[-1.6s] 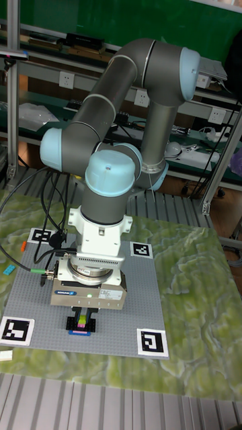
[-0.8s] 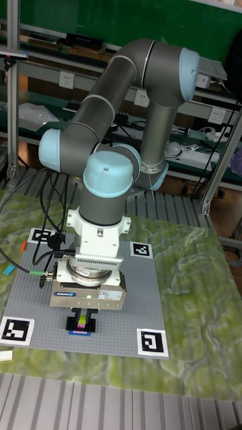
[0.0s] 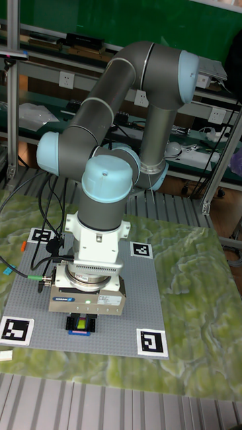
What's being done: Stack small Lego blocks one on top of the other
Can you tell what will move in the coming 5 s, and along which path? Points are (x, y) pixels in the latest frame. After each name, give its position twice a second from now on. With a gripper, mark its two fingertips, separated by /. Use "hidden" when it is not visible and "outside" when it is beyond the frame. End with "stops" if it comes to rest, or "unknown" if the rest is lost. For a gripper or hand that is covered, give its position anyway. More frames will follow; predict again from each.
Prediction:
lime green Lego brick: (81, 324) (82, 322) (83, 320) (83, 319) (82, 320) (82, 320) (82, 320) (82, 320) (82, 320) (81, 318) (82, 317)
robot gripper: (76, 326)/(86, 327) (77, 324)/(87, 325) (78, 322)/(88, 323) (78, 321)/(88, 322) (78, 322)/(87, 322) (77, 322)/(86, 323) (77, 322)/(86, 322) (77, 322)/(86, 322) (77, 322)/(86, 322) (76, 320)/(86, 320) (78, 318)/(91, 319)

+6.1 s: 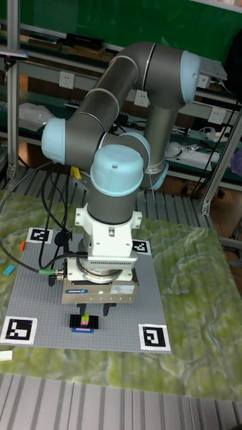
robot gripper: (82, 315)/(105, 315) (85, 318)/(108, 318) (87, 319)/(110, 319) (87, 319)/(110, 319) (88, 319)/(111, 320) (88, 318)/(111, 318) (88, 316)/(110, 317) (87, 315)/(110, 316) (87, 315)/(109, 316) (86, 315)/(109, 315) (82, 311)/(99, 312)

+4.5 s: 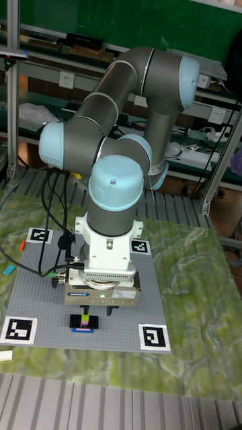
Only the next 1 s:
robot gripper: (86, 315)/(109, 315) (82, 311)/(99, 312) (79, 309)/(92, 309)

